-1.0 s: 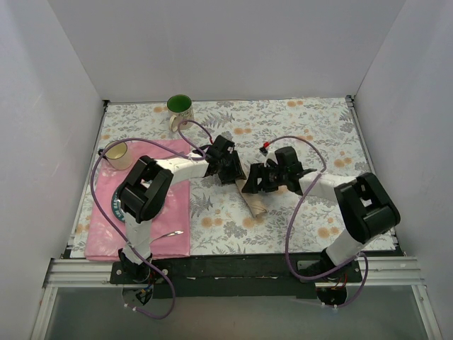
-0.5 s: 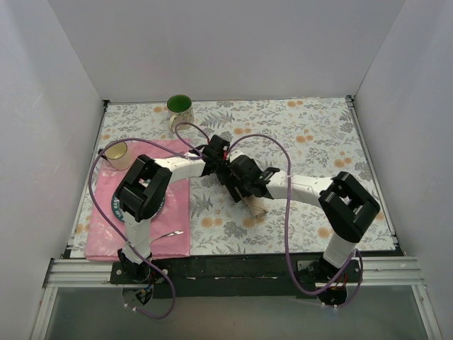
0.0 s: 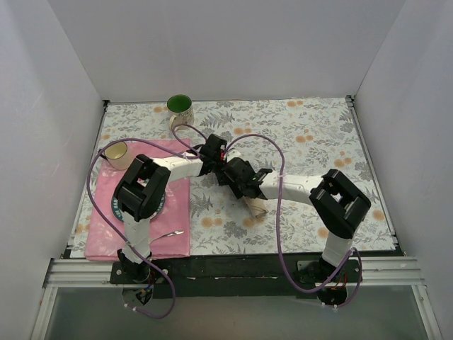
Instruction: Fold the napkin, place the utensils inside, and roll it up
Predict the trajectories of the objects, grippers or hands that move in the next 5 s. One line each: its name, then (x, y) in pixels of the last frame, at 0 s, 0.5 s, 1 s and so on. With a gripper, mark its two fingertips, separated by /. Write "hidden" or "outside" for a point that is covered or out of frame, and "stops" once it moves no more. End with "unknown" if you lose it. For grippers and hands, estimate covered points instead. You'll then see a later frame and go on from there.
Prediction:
robot's right gripper: (240, 189)/(251, 182) (240, 190)/(243, 189) (245, 187)/(247, 187) (242, 188)/(246, 187) (237, 193)/(253, 185) (239, 192)/(256, 180) (242, 188)/(249, 183) (241, 188)/(244, 186) (243, 189)/(251, 186) stops

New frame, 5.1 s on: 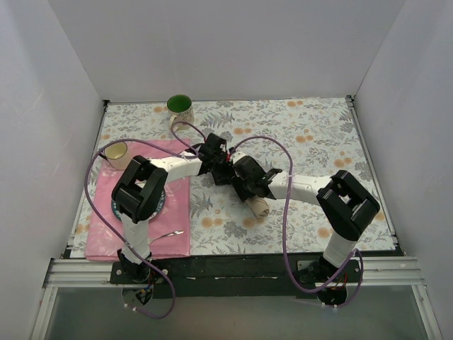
rolled beige napkin: (248, 188) (249, 187) (249, 185) (249, 184) (249, 184) (250, 184) (256, 183) (295, 182) (330, 183) (334, 182) (337, 181)
robot's left gripper: (230, 182)/(244, 175) (219, 181)/(235, 173) (214, 172)/(231, 164) (211, 163)/(228, 154) (204, 156)/(224, 147) (204, 156)/(224, 147) (204, 156)/(224, 148) (209, 158)/(227, 150) (214, 162)/(231, 154) (217, 164)/(234, 156) (218, 164)/(234, 156)
robot's right gripper: (242, 193)/(253, 186) (247, 187)/(252, 185) (241, 190)/(255, 184) (237, 181)/(254, 173) (239, 185)/(253, 178) (240, 182)/(249, 179) (249, 181)/(258, 179) (289, 175)/(299, 174) (330, 177)/(340, 177) (333, 177)/(349, 176) (330, 165)/(352, 165)

